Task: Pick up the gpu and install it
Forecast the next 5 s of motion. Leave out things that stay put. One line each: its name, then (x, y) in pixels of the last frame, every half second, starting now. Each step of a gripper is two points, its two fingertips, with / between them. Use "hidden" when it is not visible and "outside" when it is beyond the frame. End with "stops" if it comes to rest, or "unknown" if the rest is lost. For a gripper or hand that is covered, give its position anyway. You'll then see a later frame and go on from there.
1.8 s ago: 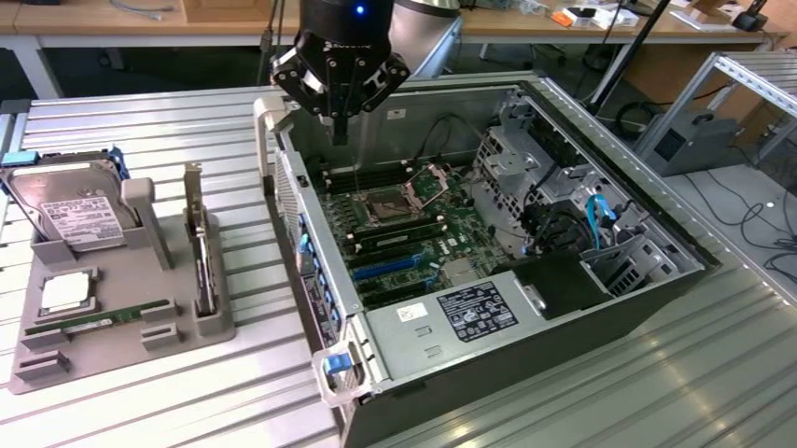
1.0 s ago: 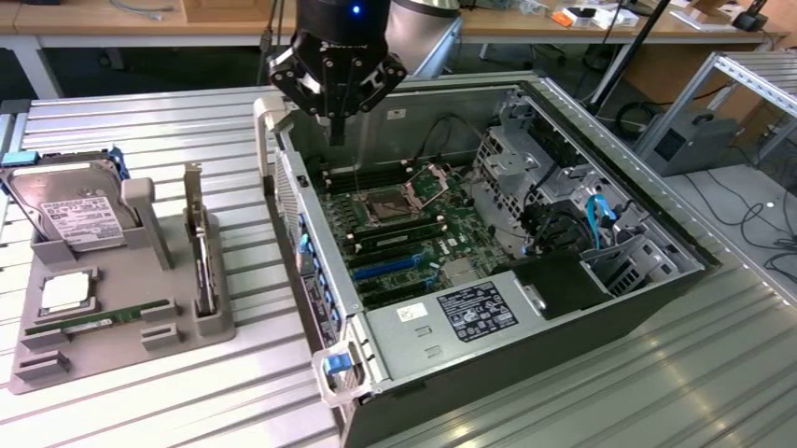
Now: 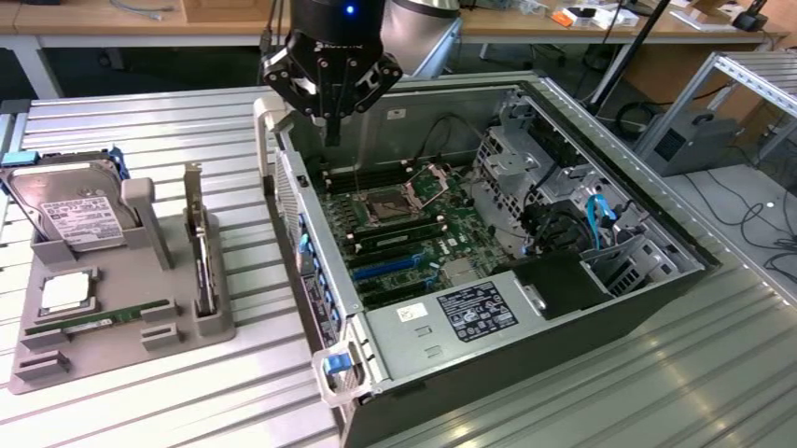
gripper: (329, 139)/(329, 139) (328, 139)/(327, 139) (326, 140)/(325, 140) (324, 140)/(323, 140) (322, 140)/(321, 140) (319, 140)/(319, 140) (318, 141)/(317, 141) stops

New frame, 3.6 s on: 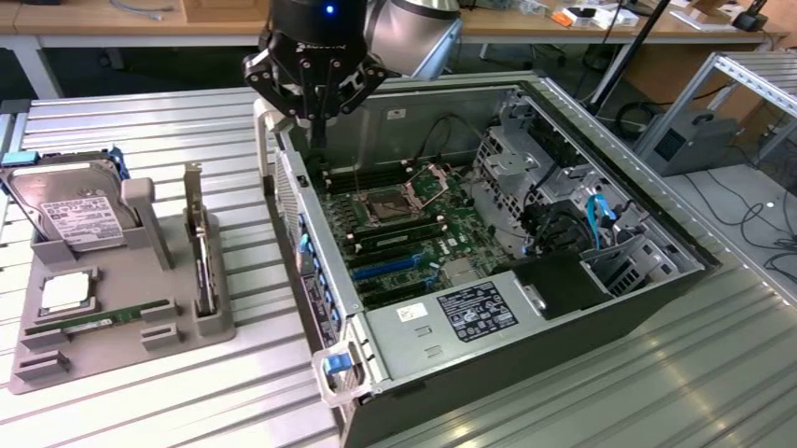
gripper: (316, 141)/(315, 141) (315, 141)/(314, 141) (313, 141)/(313, 141) (312, 141)/(311, 141) (311, 141)/(310, 141) (309, 142)/(309, 142) (308, 142)/(308, 142) (308, 142)/(307, 142) (306, 142)/(305, 142) stops

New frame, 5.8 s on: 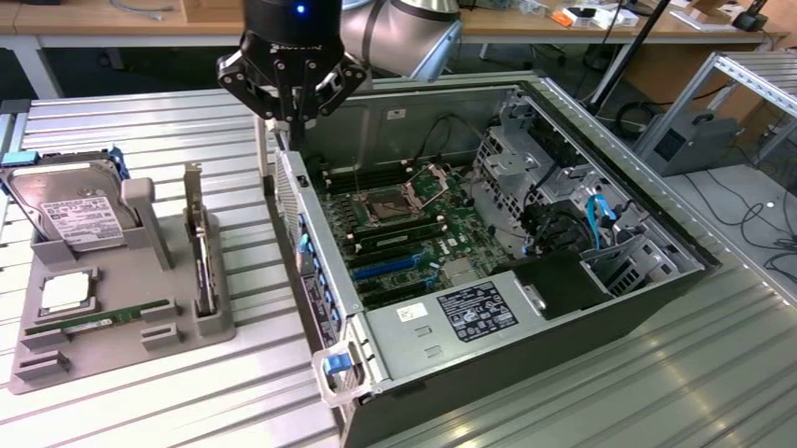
gripper: (296, 143)/(295, 143) (293, 143)/(292, 144) (291, 144)/(290, 144) (288, 144)/(288, 144) (287, 144)/(286, 144) (285, 144)/(284, 144) (283, 145)/(282, 145) (281, 145)/(280, 145) (276, 146)/(276, 146) stops

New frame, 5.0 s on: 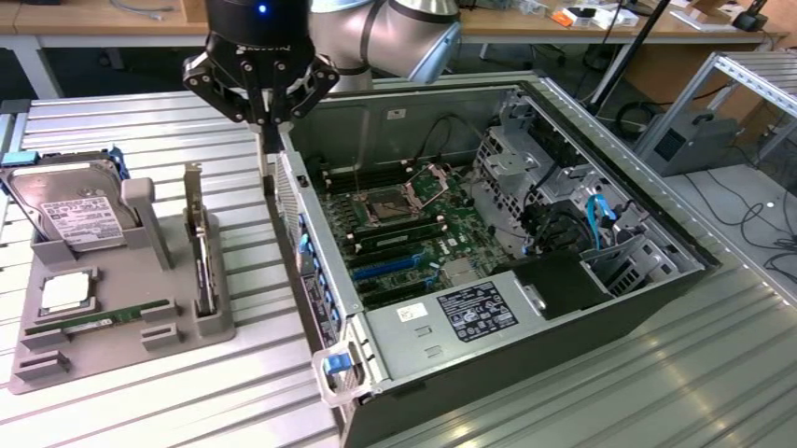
gripper: (270, 146)/(270, 146) (268, 146)/(268, 147) (266, 147)/(266, 147) (264, 147)/(264, 147) (263, 147)/(262, 147) (261, 147)/(261, 147) (260, 147)/(259, 148) (258, 148)/(257, 148) stops

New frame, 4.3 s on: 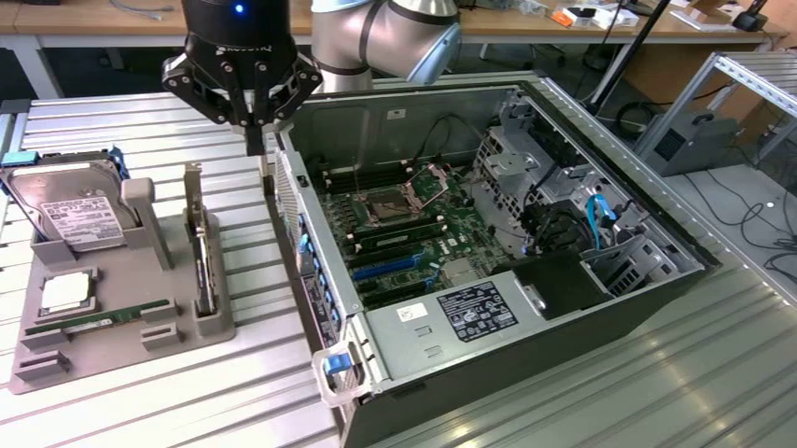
gripper: (256, 148)/(255, 148) (254, 148)/(253, 148) (251, 148)/(251, 148) (246, 149)/(246, 149) (240, 150)/(239, 150) (234, 151)/(233, 151) (227, 151)/(226, 151) (220, 152)/(219, 152) (217, 153)/(216, 153) (217, 153)/(216, 153) (225, 152)/(207, 153)

